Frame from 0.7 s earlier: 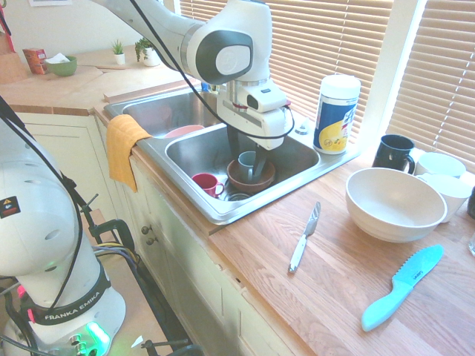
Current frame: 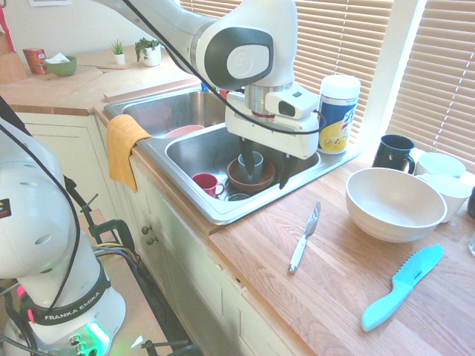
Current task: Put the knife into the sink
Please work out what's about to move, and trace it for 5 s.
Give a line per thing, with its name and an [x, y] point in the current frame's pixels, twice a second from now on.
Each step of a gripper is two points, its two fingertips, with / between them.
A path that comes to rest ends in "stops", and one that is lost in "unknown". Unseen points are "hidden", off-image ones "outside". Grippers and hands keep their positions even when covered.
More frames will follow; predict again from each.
silver table knife: [306, 236] [306, 236] [306, 236] [306, 236] [306, 236] [305, 235] [304, 235] [303, 234] [302, 212] [286, 160] [275, 152]
gripper: [282, 187]/[254, 174] [291, 219]/[258, 203] [302, 250]/[268, 230] [314, 265]/[278, 245] [317, 263]/[282, 244] [311, 256]/[283, 242] [305, 253]/[288, 244] [299, 248]/[296, 247] [296, 220]/[294, 219] [277, 162]/[276, 162] [264, 150]/[263, 150]

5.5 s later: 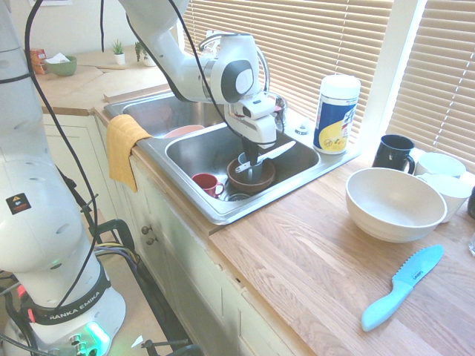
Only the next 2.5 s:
silver table knife: [266, 156] [261, 181] hidden hidden hidden hidden
gripper: [256, 166]/[255, 165] [252, 187]/[251, 186] [256, 199]/[255, 198] [256, 202]/[255, 201] [254, 202]/[252, 198] [260, 189]/[253, 181]

